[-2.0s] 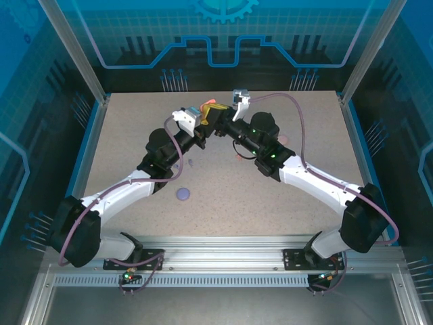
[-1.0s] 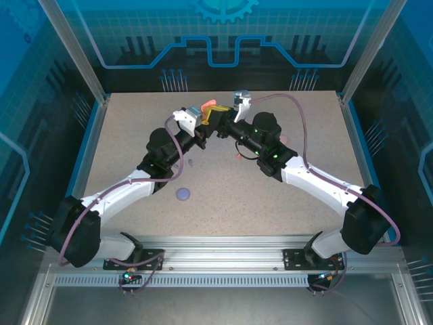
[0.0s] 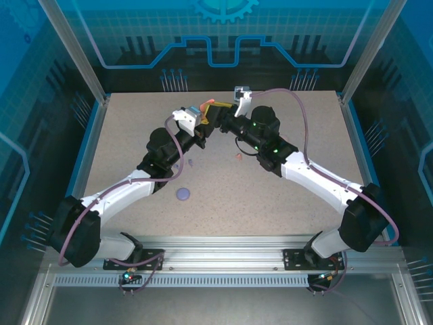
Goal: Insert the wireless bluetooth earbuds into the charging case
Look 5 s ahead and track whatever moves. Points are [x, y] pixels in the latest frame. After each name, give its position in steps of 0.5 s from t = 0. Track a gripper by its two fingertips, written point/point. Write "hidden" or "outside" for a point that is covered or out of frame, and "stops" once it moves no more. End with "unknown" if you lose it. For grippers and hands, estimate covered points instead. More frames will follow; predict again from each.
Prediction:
pink charging case: [208, 108] [204, 105] [200, 103] [198, 104] stops
robot's left gripper: [209, 112]/[213, 115] [208, 109]/[213, 112] [201, 106]/[206, 109] [197, 107]/[202, 110] stops
robot's right gripper: [207, 105]/[215, 104] [240, 99]/[254, 100] [245, 133]/[261, 136] [231, 149]/[243, 145] [234, 156]/[244, 152] [234, 159]/[243, 154] [234, 159]/[241, 155] [235, 158]/[240, 156] [238, 159]/[243, 157] stops

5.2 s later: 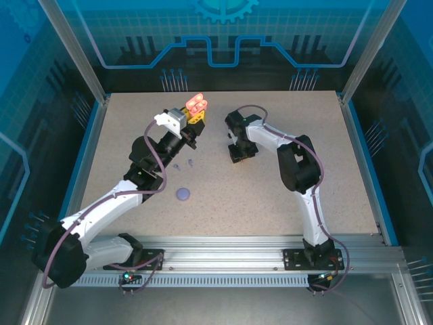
pink charging case: [196, 104] [197, 105] [197, 105] [197, 105] [200, 106] [204, 107] [208, 108] [216, 111] stops
pink earbud: [194, 110] [194, 110] [194, 110] [194, 110] [197, 111] [201, 112] [205, 113] [214, 115] stops
robot's left gripper: [198, 108]/[203, 111] [198, 108]/[203, 111] [198, 108]/[203, 111] [198, 108]/[203, 111] [199, 109]/[204, 112] [203, 111]/[208, 114] [209, 111]/[213, 115] [218, 114]/[222, 118] stops
robot's right gripper: [237, 161]/[245, 158] [238, 160]/[245, 158] [238, 159]/[244, 157] [239, 158]/[244, 157] [243, 152]/[247, 151] [245, 114]/[250, 113] [240, 92]/[246, 89] [227, 95]/[233, 92] [221, 106]/[227, 103] [225, 102]/[230, 100] [225, 102]/[229, 100]

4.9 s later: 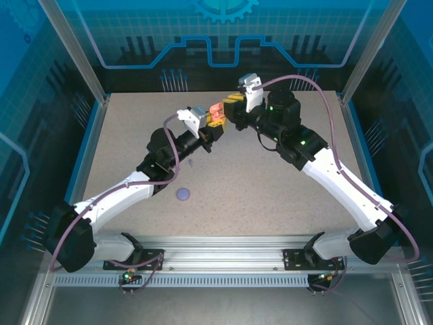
pink charging case: [219, 112] [219, 112] [221, 112] [221, 112] [221, 111] [221, 110] [222, 110] [224, 112] [226, 113] [231, 120] [236, 126]
pink earbud: [216, 116] [216, 116] [218, 116] [218, 116] [218, 115] [218, 114] [219, 114] [221, 115] [223, 117] [227, 123] [231, 128]
pink earbud: hidden hidden [225, 110] [225, 112] [225, 112] [226, 112] [227, 111] [229, 113] [232, 114] [236, 121] [240, 127]
robot's left gripper: [221, 115]/[225, 118] [221, 115]/[225, 118] [222, 117]/[226, 121] [223, 116]/[227, 119] [223, 115]/[227, 119] [224, 115]/[227, 119] [224, 114]/[228, 117] [225, 114]/[228, 118] [225, 115]/[229, 118] [232, 124]/[235, 129] [236, 129]/[239, 133]
robot's right gripper: [225, 101]/[229, 98] [225, 103]/[229, 101] [225, 109]/[229, 106] [225, 110]/[231, 105] [225, 110]/[232, 104] [224, 111]/[232, 104] [226, 110]/[235, 103] [225, 109]/[233, 102] [246, 87]/[256, 83] [241, 84]/[244, 83] [234, 102]/[235, 102]

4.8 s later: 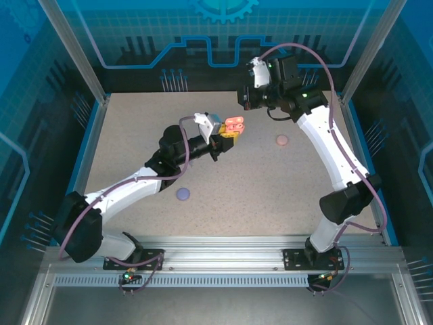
pink charging case: [234, 126] [237, 127] [238, 131] [246, 133] [253, 136] [253, 141] [252, 145] stops
robot's left gripper: [235, 129]/[237, 133] [237, 130]/[240, 134] [237, 129]/[240, 133] [240, 136]/[243, 138] [253, 140]/[256, 139] [252, 147]/[256, 145] [245, 150]/[256, 144] [229, 142]/[249, 135] [196, 127]/[219, 120] [150, 137]/[169, 122] [134, 130]/[149, 112]
robot's right gripper: [238, 96]/[238, 96] [230, 111]/[230, 111] [242, 117]/[243, 117] [264, 135]/[282, 140] [269, 148]/[291, 155] [271, 147]/[293, 154] [276, 145]/[297, 153] [280, 147]/[303, 156] [257, 159]/[280, 164] [212, 170]/[236, 175] [181, 186]/[204, 193]

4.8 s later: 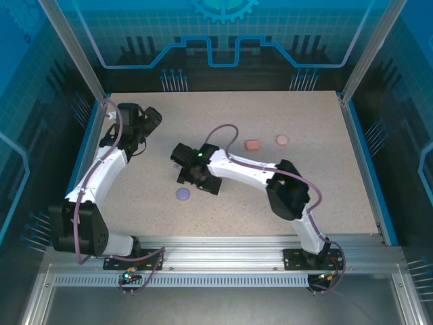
round purple charging case: [183, 194] [183, 194] [183, 194] [183, 194] [185, 195] [191, 193] [213, 178] [235, 163] [225, 154] [218, 154] [218, 154]
robot's left gripper: [137, 133]/[154, 116] [129, 131]/[143, 112] [129, 132]/[142, 113] [131, 133]/[144, 114] [132, 133]/[145, 114] [137, 135]/[150, 117] [159, 147]/[172, 132] [184, 161]/[196, 150] [202, 164]/[214, 158] [208, 162]/[216, 158] [208, 160]/[215, 157]
robot's right gripper: [188, 181]/[211, 189] [179, 189]/[198, 195] [176, 190]/[194, 195] [177, 193]/[192, 197] [180, 195]/[192, 198] [187, 193]/[197, 195] [224, 171]/[234, 175] [231, 159]/[240, 166] [221, 150]/[228, 158] [212, 150]/[219, 158] [211, 150]/[219, 158]

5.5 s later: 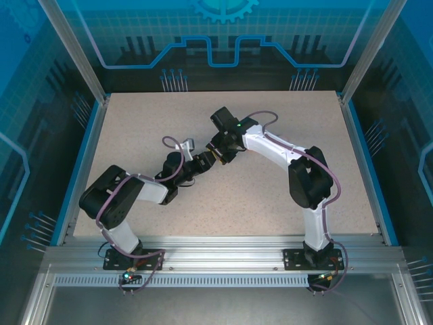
robot's right gripper: [211, 151]/[218, 159] [211, 151]/[218, 159] [209, 146]/[221, 160] [242, 135]/[257, 147] [228, 145]/[240, 145] [221, 151]/[232, 152] [232, 152]/[243, 155] [229, 148]/[236, 149] [224, 151]/[230, 152] [222, 150]/[226, 151] [222, 153]/[225, 153]

